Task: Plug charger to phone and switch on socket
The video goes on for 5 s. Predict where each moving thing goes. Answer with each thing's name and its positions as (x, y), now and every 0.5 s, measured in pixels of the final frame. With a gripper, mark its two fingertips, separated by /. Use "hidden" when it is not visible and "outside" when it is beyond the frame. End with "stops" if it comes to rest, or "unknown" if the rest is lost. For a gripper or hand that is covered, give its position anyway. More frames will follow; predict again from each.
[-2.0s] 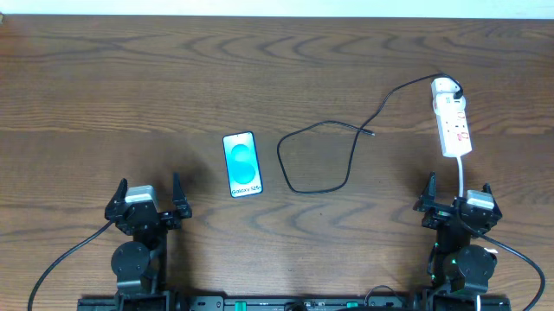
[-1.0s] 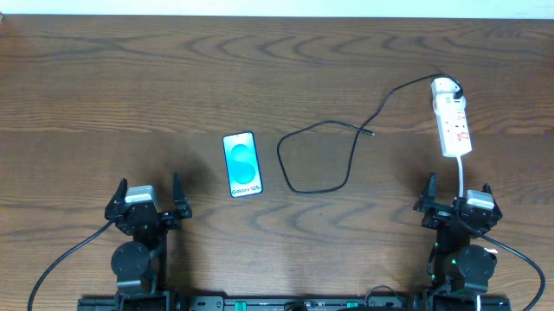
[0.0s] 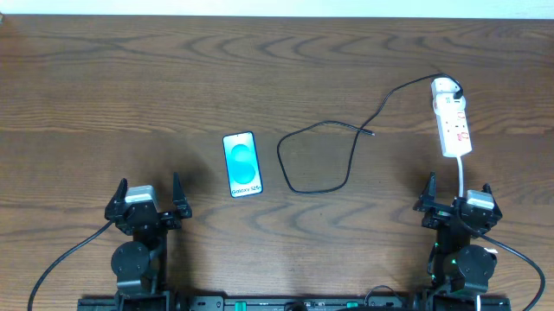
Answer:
robot's left gripper: (127, 180)/(175, 175) (127, 180)/(175, 175) (127, 180)/(175, 175) (127, 180)/(175, 175) (125, 179)/(172, 173) (123, 179)/(170, 172) (126, 159)/(173, 152) (142, 144)/(187, 135) (168, 147)/(212, 142) (168, 141)/(212, 134) (178, 138)/(222, 129)

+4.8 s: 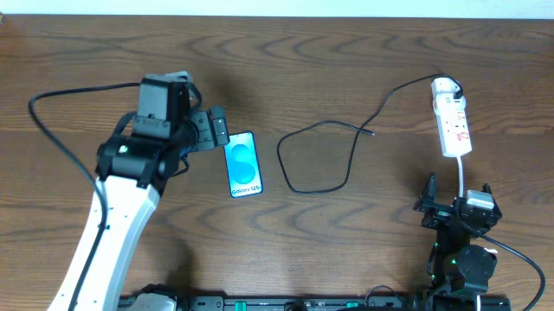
robot's left gripper: (177, 125)/(222, 119) (188, 148)/(230, 138) (212, 158)/(251, 150) (218, 154)/(256, 146) (220, 163)/(257, 155) (228, 166)/(265, 160) (227, 168)/(265, 163) (224, 167)/(261, 162) (224, 166)/(261, 160) (226, 166)/(259, 162) (228, 166)/(255, 162)

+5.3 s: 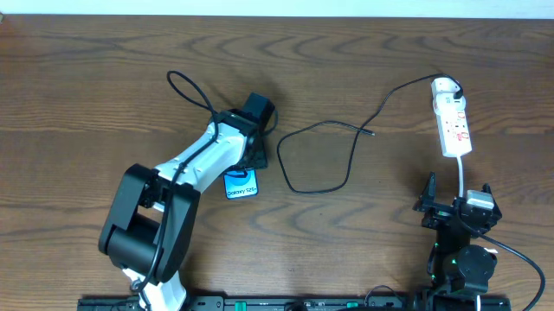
blue-screen smartphone: (239, 166) (239, 166) (239, 166) (237, 166) (236, 166) (236, 166) (246, 166) (263, 166) (280, 168) (284, 165) (288, 162)
robot's left gripper: (227, 165)/(254, 161) (217, 166)/(255, 159) (218, 169)/(256, 164) (220, 169)/(257, 164) (222, 168)/(250, 164) (222, 169)/(250, 165) (233, 168)/(261, 163) (254, 169)/(280, 162) (275, 178)/(298, 164) (290, 177)/(310, 157) (289, 174)/(306, 152)

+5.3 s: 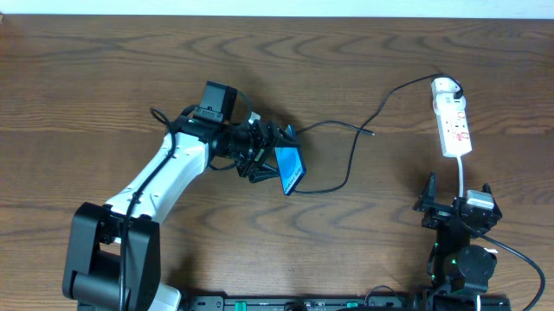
robot's right gripper: (434, 174)/(483, 185) (435, 172)/(480, 185) (429, 171)/(472, 182) (417, 175)/(460, 181) (422, 161)/(465, 171) (382, 160)/(414, 155) (383, 149)/(414, 151) (325, 172)/(356, 174) (284, 173)/(320, 172) (275, 161)/(307, 164) (275, 162)/(291, 163)

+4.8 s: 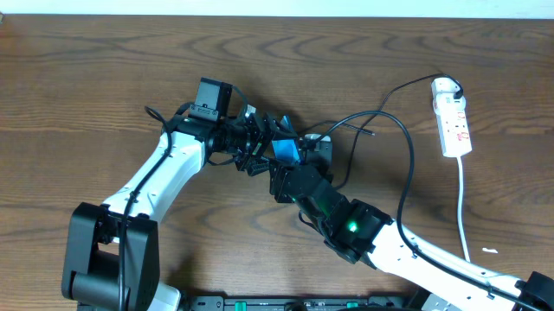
blue-screen smartphone: (287, 150) (286, 150) (285, 149) (285, 151) (290, 144) (305, 135) (314, 134) (312, 144) (309, 147) (307, 145) (306, 143)
robot's left gripper: (280, 160)/(296, 137) (280, 160)/(296, 137) (279, 159)/(294, 135) (278, 163)/(298, 131) (243, 143)/(261, 112) (188, 177)/(218, 155) (182, 200)/(205, 179) (196, 192)/(212, 168) (201, 191)/(215, 166) (203, 192)/(216, 165) (212, 186)/(222, 159)
robot's right gripper: (271, 161)/(295, 163) (281, 162)/(288, 162) (286, 161)/(286, 161) (284, 162)/(284, 162) (292, 156)/(292, 156) (310, 144)/(310, 144) (319, 142)/(319, 142) (321, 153)/(321, 153) (317, 153)/(317, 153) stops

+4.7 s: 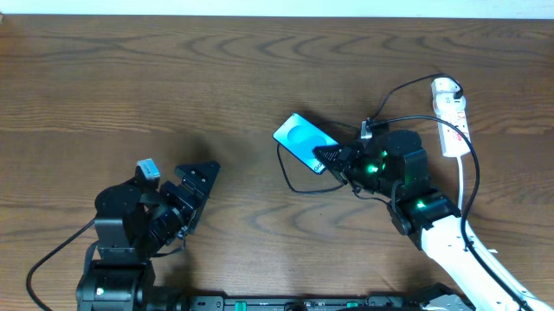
blue-screen smartphone: (306, 143) (306, 143) (306, 143) (306, 143) (306, 143) (307, 143) (307, 143) (307, 143) (307, 142) (301, 147) (293, 153)
robot's left gripper: (206, 192)/(218, 164) (218, 190)/(227, 159) (222, 189)/(228, 155) (237, 185)/(244, 151) (238, 187)/(246, 151) (239, 187)/(246, 151) (241, 189)/(243, 149) (244, 191)/(246, 150) (248, 193)/(247, 151) (264, 193)/(261, 150) (266, 183)/(263, 153)
robot's right gripper: (316, 151)/(316, 151) (316, 151)/(316, 151) (316, 151)/(316, 151) (316, 151)/(316, 151) (316, 151)/(316, 151) (317, 150)/(317, 150) (317, 150)/(317, 150) (317, 150)/(317, 150) (317, 150)/(317, 150) (317, 148)/(317, 148) (301, 159)/(301, 159)

